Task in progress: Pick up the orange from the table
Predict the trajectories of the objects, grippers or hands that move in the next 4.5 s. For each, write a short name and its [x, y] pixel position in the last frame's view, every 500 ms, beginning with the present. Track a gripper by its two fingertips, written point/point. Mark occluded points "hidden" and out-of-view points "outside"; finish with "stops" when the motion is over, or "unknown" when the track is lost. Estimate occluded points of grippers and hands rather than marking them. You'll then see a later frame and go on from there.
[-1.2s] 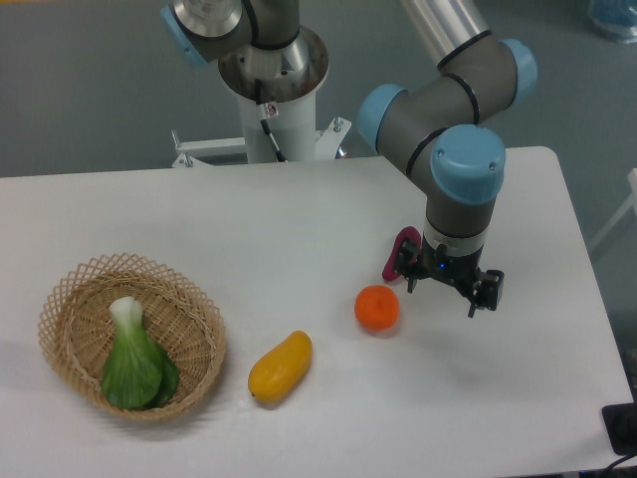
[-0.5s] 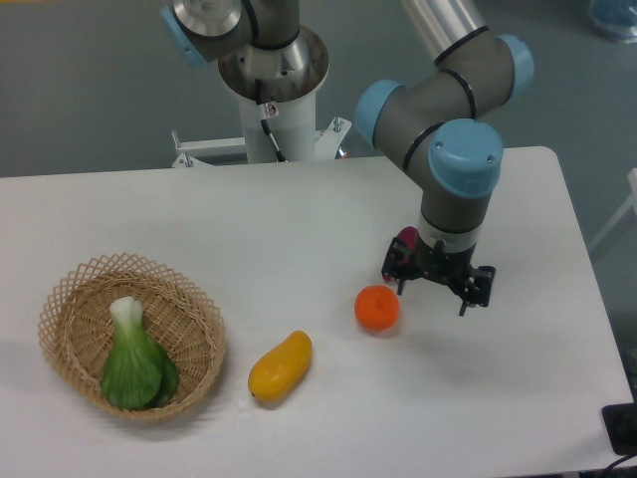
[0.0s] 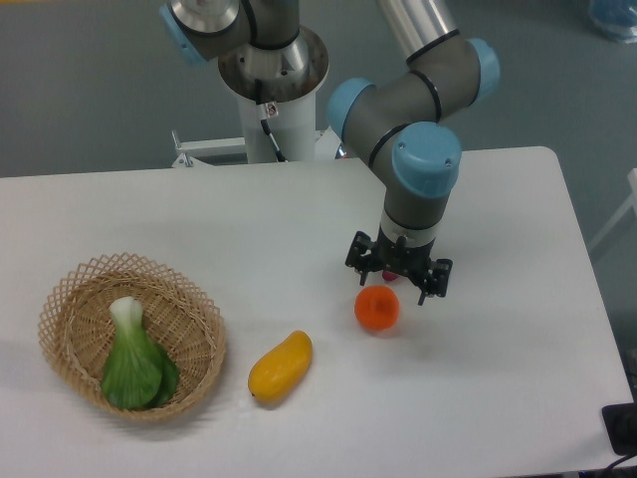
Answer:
orange: [377, 308] [377, 308] [377, 308] [376, 308] [376, 309] [390, 315] [419, 314] [445, 307] [456, 304] [459, 303]
gripper: [415, 299]/[362, 280] [408, 305]/[358, 287] [403, 308]/[355, 289] [397, 313]/[350, 293] [393, 318]/[358, 306] [407, 321]/[369, 310] [449, 323]/[408, 310] [465, 316]/[423, 300] [481, 312]/[438, 296] [481, 310]/[439, 295]

